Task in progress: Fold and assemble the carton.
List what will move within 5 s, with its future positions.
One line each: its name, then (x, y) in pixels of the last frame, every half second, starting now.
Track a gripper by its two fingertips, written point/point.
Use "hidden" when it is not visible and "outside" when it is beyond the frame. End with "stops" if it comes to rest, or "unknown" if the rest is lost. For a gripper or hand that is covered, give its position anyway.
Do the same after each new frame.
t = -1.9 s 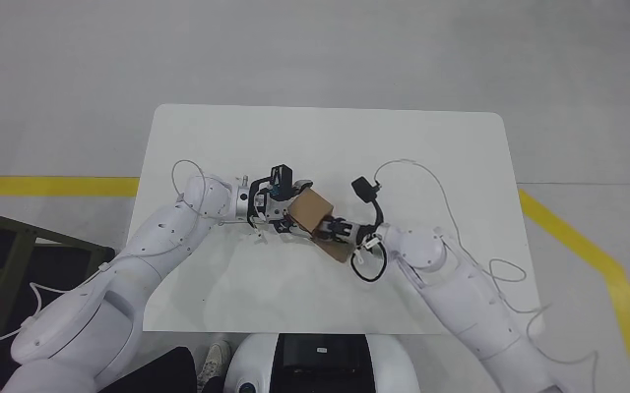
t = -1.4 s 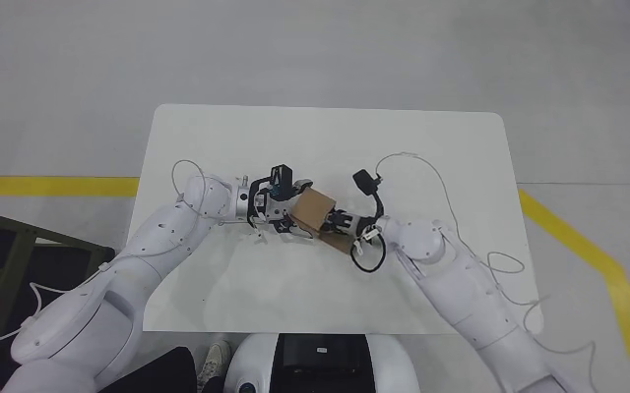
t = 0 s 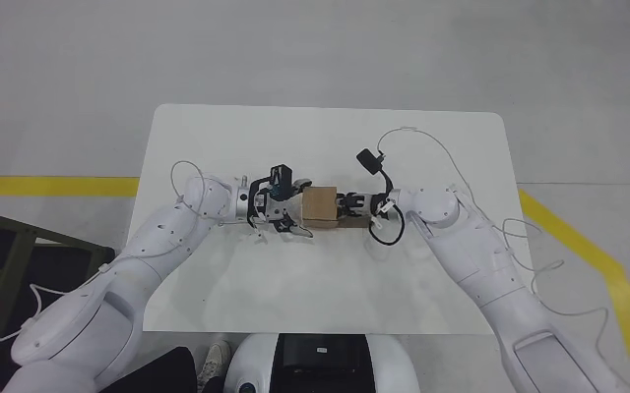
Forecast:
robot's right gripper: (327, 204)/(328, 204) (327, 202)/(327, 203) (328, 197)/(328, 197) (334, 194)/(334, 195) (349, 205)/(349, 205) (330, 207)/(330, 207) (336, 198)/(336, 198) (359, 197)/(370, 200) (357, 199)/(369, 202) (353, 201)/(365, 204) (345, 203)/(355, 207)

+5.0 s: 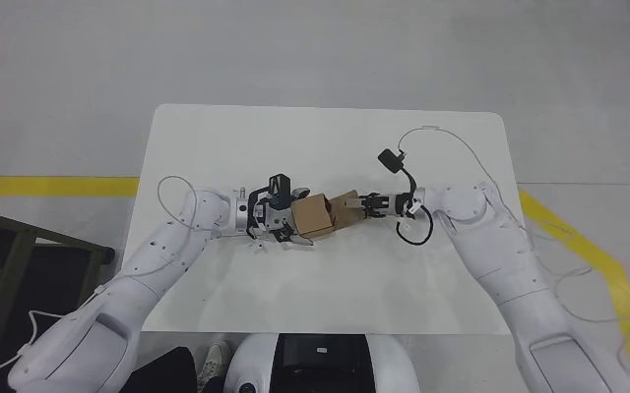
robot's right gripper: (345, 203)/(355, 207) (332, 204)/(342, 208) (332, 205)/(340, 211) (333, 206)/(338, 213) (335, 211)/(340, 217) (335, 211)/(338, 218) (333, 213)/(337, 220) (334, 214)/(336, 219) (338, 214)/(340, 219) (337, 215)/(339, 219) (331, 217)/(334, 221)

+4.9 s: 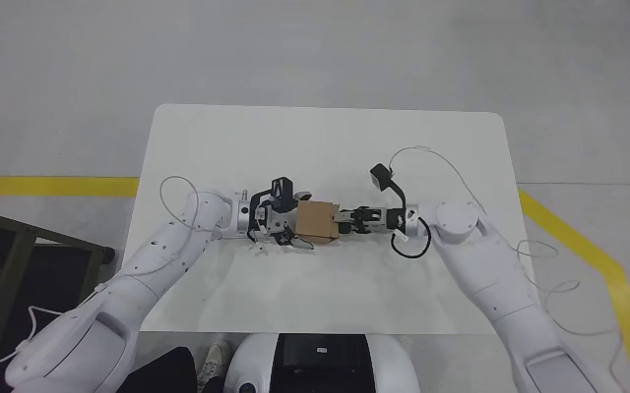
robot's left gripper: (310, 195)/(312, 249) (310, 195)/(312, 249) (309, 195)/(312, 249) (310, 195)/(313, 249) (312, 195)/(314, 250) (304, 193)/(307, 248) (263, 176)/(275, 232) (206, 135)/(235, 184) (185, 120)/(218, 161) stops
robot's right gripper: (332, 217)/(335, 221) (329, 216)/(333, 220) (336, 218)/(341, 222) (339, 225)/(339, 225) (331, 225)/(332, 225) (334, 216)/(343, 221) (327, 225)/(351, 228) (317, 239)/(348, 233) (304, 253)/(342, 239) (279, 278)/(320, 260) (294, 244)/(338, 231)

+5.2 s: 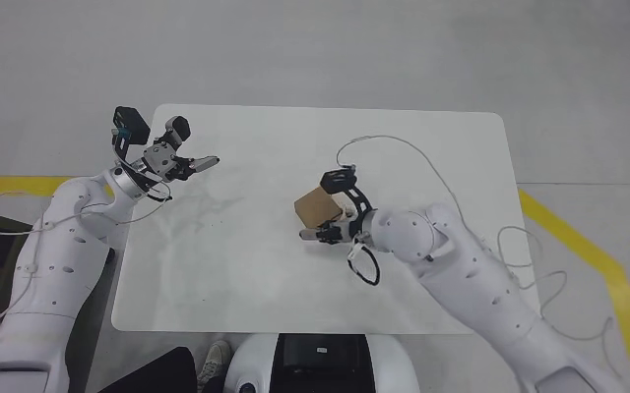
brown cardboard carton: (319, 210) (319, 210) (319, 210) (318, 209) (314, 206) (312, 187) (333, 150) (341, 192) (299, 265) (269, 287) (269, 281)
robot's right gripper: (299, 236)/(344, 220) (305, 242)/(350, 212) (303, 239)/(347, 208) (303, 234)/(345, 205) (304, 225)/(338, 203) (305, 207)/(339, 189) (325, 175)/(355, 160) (364, 159)/(374, 148) (358, 188)/(373, 180) (358, 193)/(388, 181) (382, 176)/(423, 166)

